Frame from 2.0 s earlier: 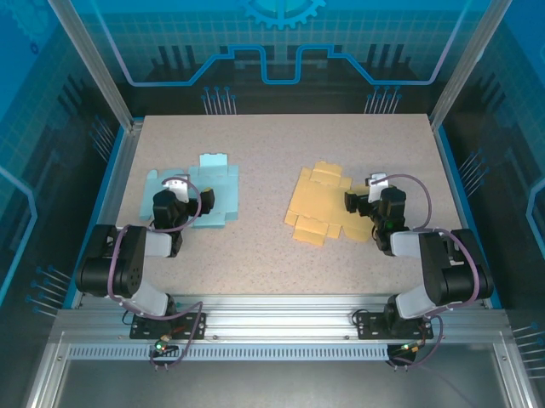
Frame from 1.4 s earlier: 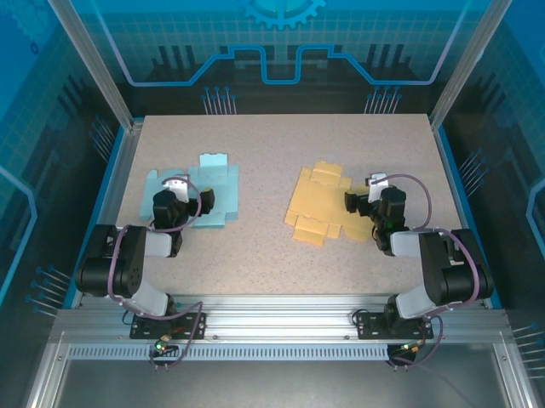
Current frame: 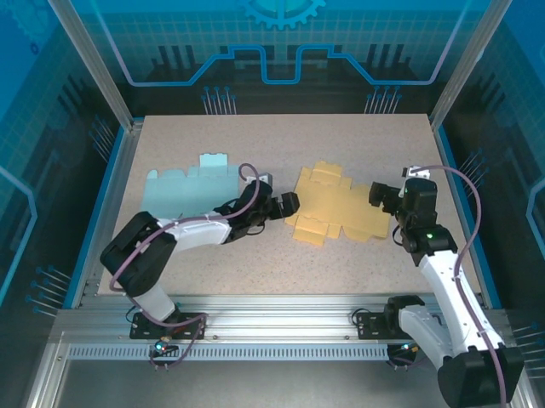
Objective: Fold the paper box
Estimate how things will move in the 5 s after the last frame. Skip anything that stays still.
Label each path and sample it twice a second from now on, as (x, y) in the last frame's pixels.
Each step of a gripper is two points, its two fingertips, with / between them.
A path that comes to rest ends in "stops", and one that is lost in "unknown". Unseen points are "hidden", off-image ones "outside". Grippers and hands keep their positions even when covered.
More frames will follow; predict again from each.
yellow paper box: (335, 205) (335, 205) (336, 205) (338, 199) (319, 168) (315, 180) (303, 197) (288, 211) (288, 209) (288, 208) (283, 204)
robot's left gripper: (269, 205)/(294, 200) (279, 219)/(297, 212) (287, 217)/(300, 212) (303, 218)/(303, 218) (292, 180)/(292, 180) (274, 176)/(274, 176) (264, 173)/(264, 173) (263, 164)/(263, 164) (264, 163)/(264, 163) (263, 162)/(263, 162) (257, 151)/(265, 174)
robot's right gripper: (380, 185)/(413, 193) (386, 193)/(419, 203) (384, 193)/(416, 203) (382, 190)/(414, 200) (371, 185)/(403, 191) (345, 170)/(373, 161) (337, 159)/(356, 134) (301, 188)/(318, 159) (278, 201)/(294, 172) (295, 197)/(303, 186) (306, 182)/(307, 181)

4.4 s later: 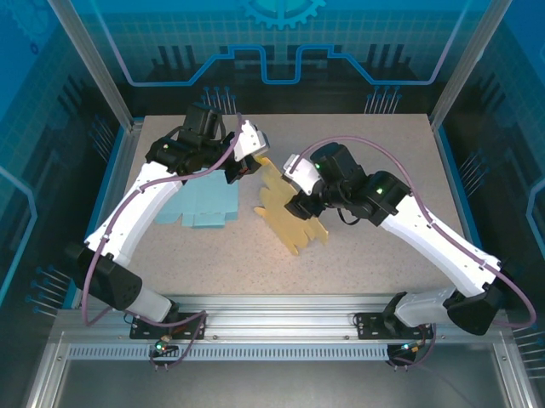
yellow paper box: (290, 208) (284, 205) (279, 201) (278, 202) (280, 199) (288, 198) (296, 205) (303, 217) (307, 214) (310, 202) (309, 200)
robot's left gripper: (263, 162)/(263, 163) (259, 156)/(264, 169) (268, 148)/(272, 172) (273, 155)/(274, 167) (273, 163)/(273, 163) (282, 167)/(282, 167) (295, 172)/(295, 172) (293, 182)/(293, 182) (293, 181)/(293, 181) (300, 172)/(300, 173) (299, 169)/(300, 170)
robot's right gripper: (290, 202)/(303, 183) (308, 182)/(308, 181) (294, 175)/(295, 174) (292, 174)/(293, 173) (294, 172)/(294, 171) (315, 175)/(332, 158) (356, 178)/(379, 182) (356, 180)/(373, 189) (353, 173)/(369, 182) (336, 150)/(351, 155) (321, 160)/(335, 166)

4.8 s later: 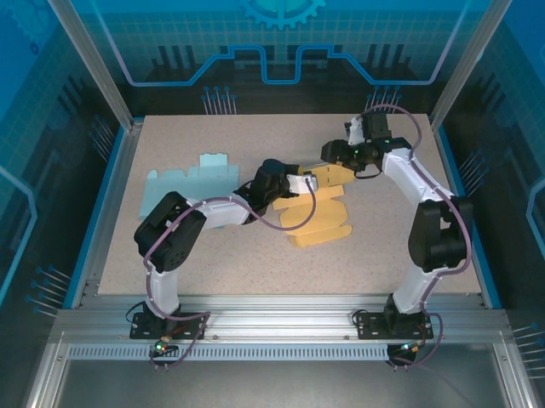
robot's right gripper: (322, 156)/(338, 161) (319, 161)/(327, 165) (321, 171)/(332, 176) (340, 189)/(351, 196) (335, 188)/(346, 194) (331, 186)/(342, 192) (330, 180)/(339, 185) (327, 179)/(331, 181) (320, 185)/(323, 187) (331, 183)/(337, 186) (364, 162)/(369, 167)

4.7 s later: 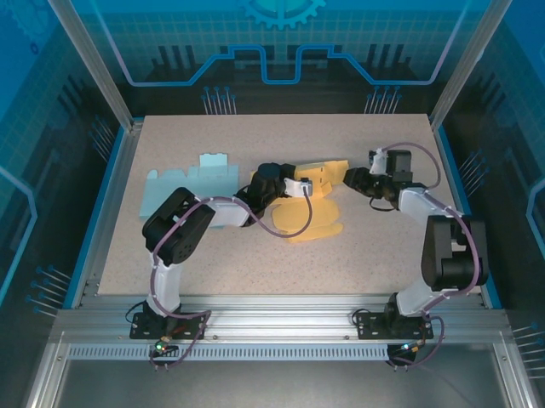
robot's left gripper: (295, 169)/(295, 169) (297, 169)/(297, 170) (297, 170)/(297, 170) (298, 170)/(298, 170) (298, 170)/(298, 170) (297, 169)/(297, 169) (297, 168)/(297, 168) (297, 168)/(297, 168) (299, 164)/(299, 170) (278, 128)/(299, 152) (228, 146)/(259, 150)
robot's right gripper: (343, 178)/(350, 181) (360, 152)/(366, 156) (337, 161)/(342, 165) (335, 172)/(340, 176) (330, 180)/(335, 183) (325, 184)/(332, 187) (320, 181)/(328, 183) (318, 178)/(326, 178) (322, 177)/(324, 177) (326, 179)/(327, 179) (334, 185)/(335, 185)

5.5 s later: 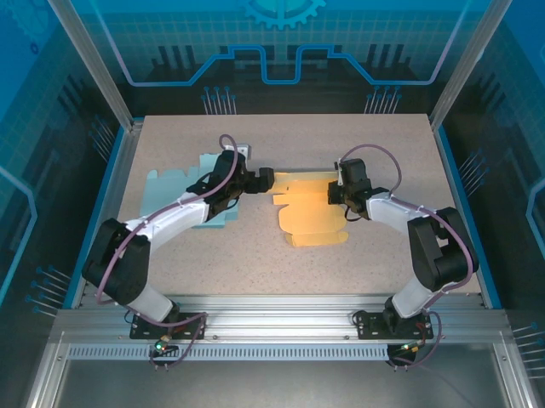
robot's left gripper: (240, 173)/(268, 173) (249, 179)/(277, 181) (249, 181)/(277, 182) (263, 177)/(291, 180) (248, 184)/(277, 185) (256, 203)/(278, 200) (271, 210)/(290, 205) (285, 198)/(298, 195) (293, 199)/(302, 198) (277, 206)/(290, 205) (236, 176)/(251, 174)

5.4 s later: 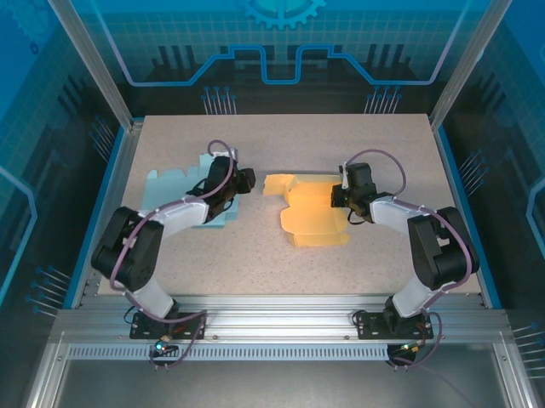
robot's left gripper: (236, 175)/(249, 173) (249, 177)/(261, 176) (269, 179)/(280, 180) (277, 196)/(288, 199) (280, 196)/(292, 202) (286, 190)/(298, 199) (288, 184)/(299, 193) (288, 182)/(293, 184) (284, 183)/(286, 184) (283, 191)/(284, 191) (283, 193)/(285, 193)

